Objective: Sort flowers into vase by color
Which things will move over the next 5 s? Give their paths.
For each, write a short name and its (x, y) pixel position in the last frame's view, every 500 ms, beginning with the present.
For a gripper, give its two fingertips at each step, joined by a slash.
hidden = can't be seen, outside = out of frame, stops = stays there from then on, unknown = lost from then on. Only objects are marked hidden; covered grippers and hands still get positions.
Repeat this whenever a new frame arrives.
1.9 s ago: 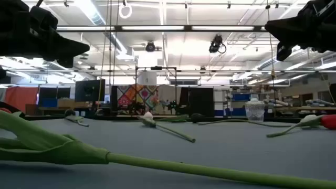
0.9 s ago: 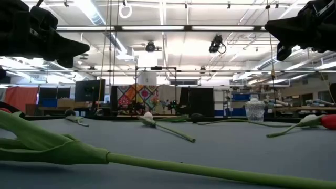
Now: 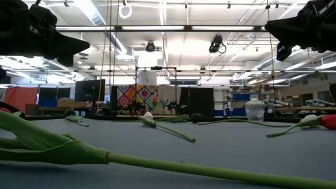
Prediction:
dark purple tulip: (75, 118) (75, 118) (75, 118) (75, 118) (75, 118) (75, 118) (75, 118) (75, 118) (77, 118) (81, 119) (85, 116)
robot's left gripper: (89, 46)/(88, 45) (90, 35)/(89, 34) (90, 23)/(90, 21) (102, 54)/(102, 47) (112, 62)/(115, 56) (102, 88)/(109, 83) (91, 95)/(98, 92) (91, 90)/(93, 89) (72, 112)/(85, 112) (73, 127)/(85, 129) (83, 122)/(83, 122)
robot's right gripper: (266, 26)/(264, 28) (264, 28)/(262, 29) (258, 35)/(257, 38) outside (232, 28)/(232, 31) (243, 68)/(245, 74) (252, 79)/(256, 85) (256, 83)/(263, 92) (272, 98)/(287, 108) (275, 98)/(290, 109) (279, 99)/(291, 108)

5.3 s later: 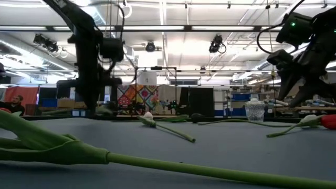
dark purple tulip: (88, 111) (136, 69) (164, 34) (197, 28) (221, 36) (239, 36) (247, 36) (248, 39) (249, 43) (248, 48) (251, 50)
robot's left gripper: (95, 109)/(95, 109) (140, 68)/(140, 68) (169, 31)/(169, 30) (202, 33)/(203, 32) (227, 33)/(228, 32) (243, 35)/(244, 34) (250, 34)/(251, 33) (247, 41)/(251, 35) (219, 44)/(225, 36) (191, 68)/(198, 63) (183, 83)/(190, 78)
robot's right gripper: (279, 100)/(291, 107) (248, 68)/(255, 78) (249, 55)/(254, 67) (260, 43)/(263, 54) (250, 36)/(252, 48) (252, 20)/(258, 31) (244, 25)/(248, 34) (244, 32)/(245, 33) (252, 41)/(253, 41) (249, 45)/(249, 45) (254, 45)/(254, 45)

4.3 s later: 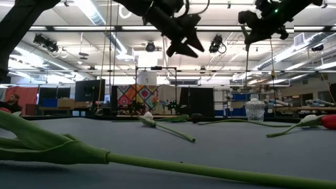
dark purple tulip: (247, 47) (250, 49) (253, 51) (255, 59) (254, 75) (244, 77) (241, 78) stops
robot's left gripper: (197, 58)/(203, 53) (185, 80)/(192, 75) (183, 83)/(190, 78) (181, 84)/(188, 80) (182, 84)/(189, 79) (181, 84)/(188, 80) (180, 84)/(187, 80) (173, 89)/(178, 86) (166, 91)/(170, 89) (166, 98)/(169, 97) (166, 114)/(169, 114)
robot's right gripper: (246, 43)/(246, 43) (252, 43)/(252, 43) (252, 43)/(252, 43) (253, 53)/(254, 53) (252, 73)/(257, 74) (249, 64)/(258, 66) (252, 56)/(260, 59) (253, 59)/(261, 63) (240, 66)/(247, 71) (242, 75)/(249, 80) (242, 80)/(250, 85)

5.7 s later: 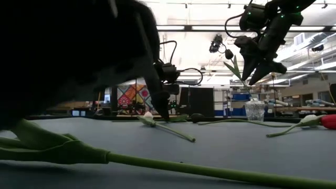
dark purple tulip: (168, 120) (169, 114) (185, 82) (220, 39) (224, 36) (232, 41) (249, 50) (256, 51) (259, 49) (257, 53) (252, 62)
robot's left gripper: (168, 123)/(168, 123) (170, 120)/(171, 120) (194, 81)/(194, 80) (228, 29)/(228, 28) (230, 29)/(230, 28) (230, 37)/(230, 34) (218, 62)/(220, 54) (211, 70)/(213, 62) (209, 73)/(212, 65) stops
robot's right gripper: (243, 80)/(250, 85) (243, 80)/(248, 84) (245, 48)/(250, 53) (237, 29)/(244, 39) (223, 24)/(229, 35) (227, 33)/(227, 33) (250, 48)/(250, 48) (255, 46)/(256, 46) (257, 45)/(257, 45) (258, 45)/(259, 45) (249, 60)/(249, 60)

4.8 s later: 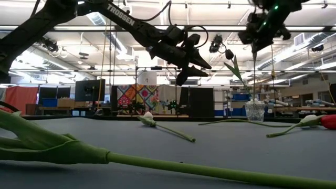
dark purple tulip: (254, 58) (250, 70) (244, 77) stops
robot's left gripper: (209, 75)/(211, 68) (208, 76)/(211, 68) (205, 70)/(208, 63) (200, 74)/(203, 67) (189, 88)/(193, 82) (179, 92)/(182, 86) (176, 91)/(178, 84) (174, 90)/(183, 83) (140, 80)/(152, 72) (89, 69)/(103, 60) (49, 33)/(83, 12)
robot's right gripper: (252, 53)/(253, 53) (250, 71)/(253, 71) (251, 65)/(259, 66) (242, 63)/(249, 67) (236, 60)/(244, 65) (247, 61)/(256, 66) (253, 53)/(263, 59) (266, 45)/(273, 54) (267, 37)/(271, 47) (275, 29)/(276, 41) (279, 27)/(279, 39)

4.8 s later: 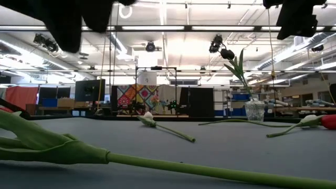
pale pink tulip: (162, 127) (162, 127) (162, 127) (162, 127) (165, 127) (193, 76) (224, 18) (232, 3) (230, 3) (236, 8) (243, 15)
robot's left gripper: (64, 43)/(88, 22) (120, 59)/(148, 47) (181, 114)/(208, 103) (160, 120)/(185, 115) (160, 134)/(176, 131) (188, 112)/(189, 112) outside outside outside outside outside
robot's right gripper: (280, 26)/(281, 39) (276, 27)/(278, 39) (269, 33)/(273, 43) (268, 34)/(272, 44) (267, 35)/(271, 45) (251, 26)/(255, 36) outside outside outside outside outside

